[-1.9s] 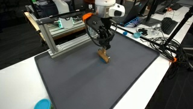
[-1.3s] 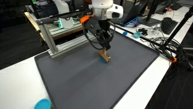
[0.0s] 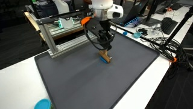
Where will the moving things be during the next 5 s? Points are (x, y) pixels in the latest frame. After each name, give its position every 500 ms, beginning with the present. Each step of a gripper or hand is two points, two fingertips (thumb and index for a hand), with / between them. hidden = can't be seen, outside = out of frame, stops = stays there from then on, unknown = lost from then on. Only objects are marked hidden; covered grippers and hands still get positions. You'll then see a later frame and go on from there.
wooden roller: (105, 55) (106, 55) (107, 54) (108, 53) (112, 53) (116, 53) (111, 55) (107, 58) (101, 59) (104, 56) (113, 43)
gripper: (107, 46)/(102, 43) (107, 46)/(103, 43) (108, 45)/(103, 43) (110, 45)/(105, 42) (115, 42)/(111, 40) (117, 42)/(112, 40) (110, 45)/(107, 42) (106, 47)/(103, 44) (98, 51)/(97, 46) (104, 46)/(102, 43) (116, 26)/(113, 24)

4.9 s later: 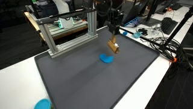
wooden roller: (113, 44) (113, 40) (111, 39) (110, 38) (107, 33) (103, 31) (94, 21) (89, 21) (84, 23) stops
human hand: outside outside outside outside (116, 12)/(117, 14) (116, 12)/(117, 13) (112, 12)/(113, 13) stops
gripper: (116, 31)/(112, 29) (115, 24)/(113, 22) (113, 27)/(113, 25) (109, 22)/(112, 21) (106, 18)/(111, 17) (103, 17)/(107, 15) (92, 3)/(96, 3) (84, 6)/(89, 5) (81, 8)/(86, 7) (80, 9)/(85, 8) (79, 9)/(84, 9)

